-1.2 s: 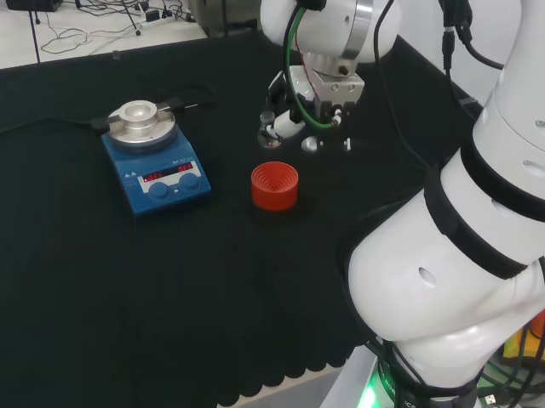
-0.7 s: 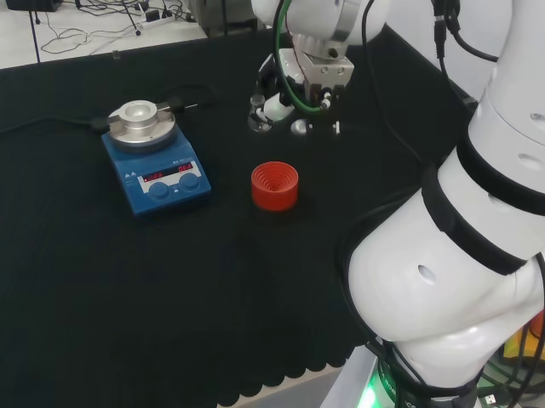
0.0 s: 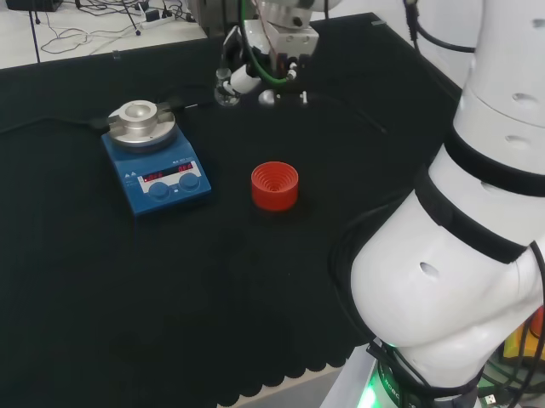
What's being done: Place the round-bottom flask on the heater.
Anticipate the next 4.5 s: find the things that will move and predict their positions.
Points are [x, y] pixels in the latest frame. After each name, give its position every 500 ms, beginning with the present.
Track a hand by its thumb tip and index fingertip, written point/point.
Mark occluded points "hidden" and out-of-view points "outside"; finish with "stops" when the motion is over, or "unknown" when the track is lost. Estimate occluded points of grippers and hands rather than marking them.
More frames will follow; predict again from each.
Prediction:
small glass round-bottom flask: [226, 89] [192, 88] [173, 89] [154, 91] [138, 93] [135, 96] [136, 100] stops
five-fingered robot hand: [221, 89]/[227, 76] [186, 88]/[192, 74] [168, 89]/[172, 76] [149, 91]/[153, 78] [134, 93]/[136, 80] [131, 96]/[134, 83] [131, 99]/[134, 86] [132, 100]/[132, 82] [131, 100]/[129, 73] [131, 102]/[132, 71]

